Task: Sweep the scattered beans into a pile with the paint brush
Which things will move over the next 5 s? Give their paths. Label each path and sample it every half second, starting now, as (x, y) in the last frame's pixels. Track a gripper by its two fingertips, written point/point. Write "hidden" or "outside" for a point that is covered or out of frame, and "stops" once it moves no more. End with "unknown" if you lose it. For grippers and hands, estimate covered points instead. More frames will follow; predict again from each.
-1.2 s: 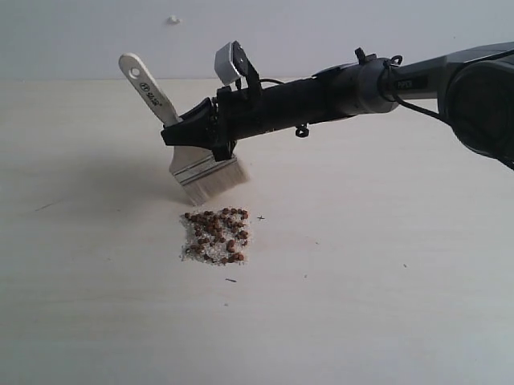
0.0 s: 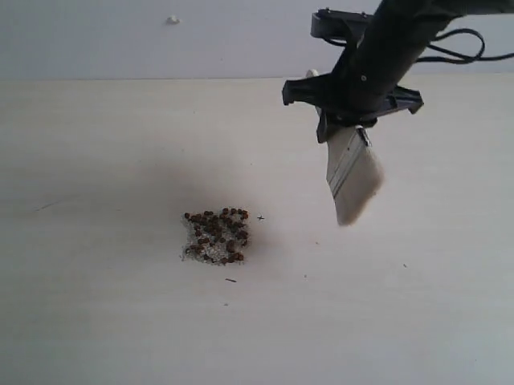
white paint brush: (346, 159) (340, 236) (326, 264) (313, 273) (313, 275) stops
robot's right gripper: (319, 133)/(329, 133) (321, 217)/(332, 221) (299, 231)/(309, 235) (288, 245)/(298, 250) (290, 239)/(304, 244) (303, 186)/(335, 196) (348, 95)/(378, 100) (443, 96)/(443, 96) (405, 126)/(405, 126) (404, 132)/(404, 132) outside

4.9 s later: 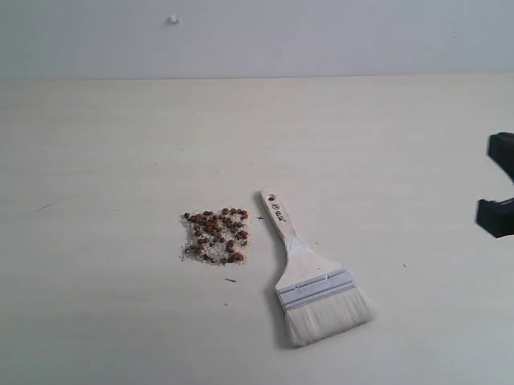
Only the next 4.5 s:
robot's right gripper: (491, 143)/(492, 143) outside outside outside stops

